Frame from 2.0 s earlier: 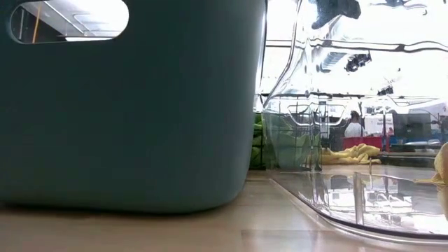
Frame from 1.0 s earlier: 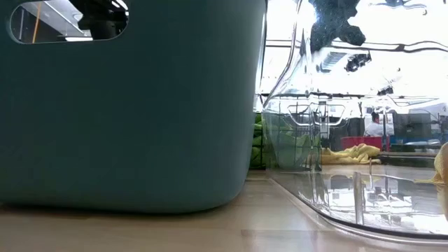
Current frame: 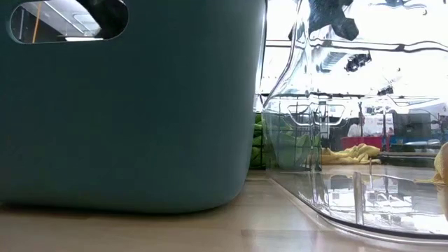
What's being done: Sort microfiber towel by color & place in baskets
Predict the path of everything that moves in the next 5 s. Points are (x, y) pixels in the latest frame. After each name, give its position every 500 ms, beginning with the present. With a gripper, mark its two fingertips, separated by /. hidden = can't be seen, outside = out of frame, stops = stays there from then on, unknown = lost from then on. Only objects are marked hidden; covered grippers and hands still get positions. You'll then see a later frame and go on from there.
robot's left gripper: (131, 117)/(131, 118) outside outside outside outside outside outside (180, 14)/(179, 8) outside (116, 95)/(118, 95) (114, 122)/(121, 123)
robot's right gripper: (294, 38)/(294, 38) (293, 40)/(293, 40) (293, 41)/(293, 41) (296, 43)/(296, 43) stops

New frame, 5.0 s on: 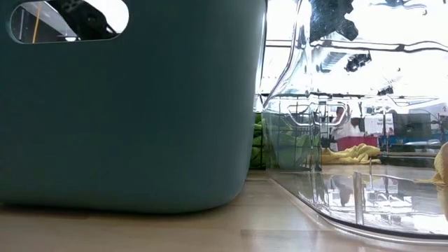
yellow microfiber towel: hidden hidden hidden hidden (274, 31) (295, 26) (316, 20) (342, 37) (366, 60) (373, 85) (381, 111)
robot's left gripper: (114, 122)/(121, 123) (110, 143)/(111, 143) (164, 17)/(164, 17) outside outside outside outside outside outside stops
robot's right gripper: (297, 45)/(297, 45) (299, 46)/(299, 46) (273, 16)/(273, 17) outside outside outside outside outside outside outside (362, 54)/(362, 54)

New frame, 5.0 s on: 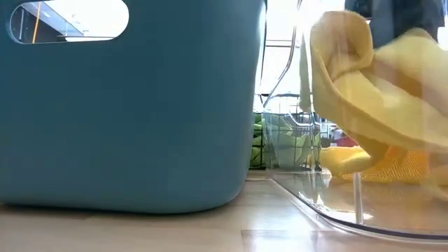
yellow microfiber towel: (381, 111) (376, 123) (372, 130) (368, 135) (367, 137) (367, 137) (367, 137) (367, 137) (367, 146) (367, 152) (367, 160)
yellow microfiber towel: hidden hidden hidden hidden hidden hidden (427, 62) (336, 30) (355, 45) (369, 56) (368, 95)
robot's right gripper: (362, 54)/(362, 54) (363, 72)/(363, 72) (360, 96)/(354, 100) (401, 41)/(362, 71) outside outside outside outside outside outside (341, 103)/(341, 103)

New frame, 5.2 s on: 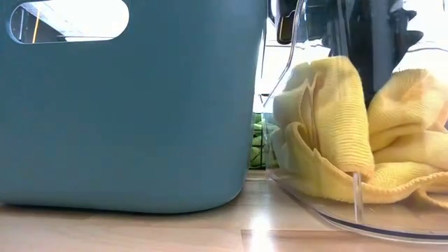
yellow microfiber towel: (367, 112) (366, 88) (368, 81) (368, 81) (368, 81) (368, 81) (368, 81) (368, 81) (368, 81) (365, 100) (364, 125)
yellow microfiber towel: hidden hidden hidden hidden hidden hidden hidden hidden (307, 11) (371, 27) (378, 69)
robot's left gripper: outside outside outside outside (162, 9)/outside (159, 19)/(166, 12) (158, 15)/(162, 9) outside outside (186, 2)/outside (184, 5)/outside
robot's right gripper: (346, 123)/(344, 124) (408, 29)/(373, 72) (323, 6)/(323, 23) (328, 91)/(350, 87) (321, 132)/(342, 140) (330, 157)/(353, 161) (329, 129)/(331, 130) outside outside outside (338, 58)/(338, 58)

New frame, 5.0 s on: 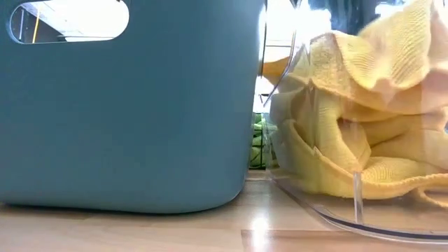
yellow microfiber towel: (378, 69) (379, 81) (381, 92) stops
robot's left gripper: (184, 5)/outside (185, 4)/outside (184, 5)/outside (191, 8)/(191, 4) (155, 27)/(155, 27) (136, 47)/(136, 47) (132, 45)/(132, 45) stops
robot's right gripper: (338, 58)/(338, 58) (354, 141)/(353, 142) (372, 47)/(362, 72) (306, 50)/(312, 60) (266, 39)/(266, 39) (262, 20)/(262, 20) (290, 19)/(290, 19) (336, 26)/(336, 26) (343, 19)/(343, 19) (351, 78)/(351, 78) (365, 111)/(365, 111)

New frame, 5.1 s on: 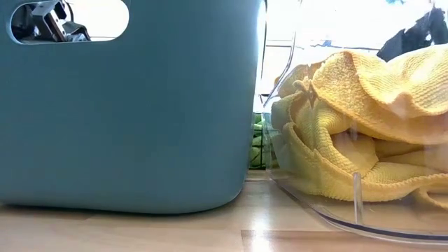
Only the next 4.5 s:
robot's left gripper: (132, 45)/(132, 45) (123, 13)/(123, 13) (121, 10)/(121, 10) (122, 15)/(122, 15) stops
robot's right gripper: (364, 95)/(363, 95) (365, 42)/(365, 42) (364, 46)/(364, 46) stops

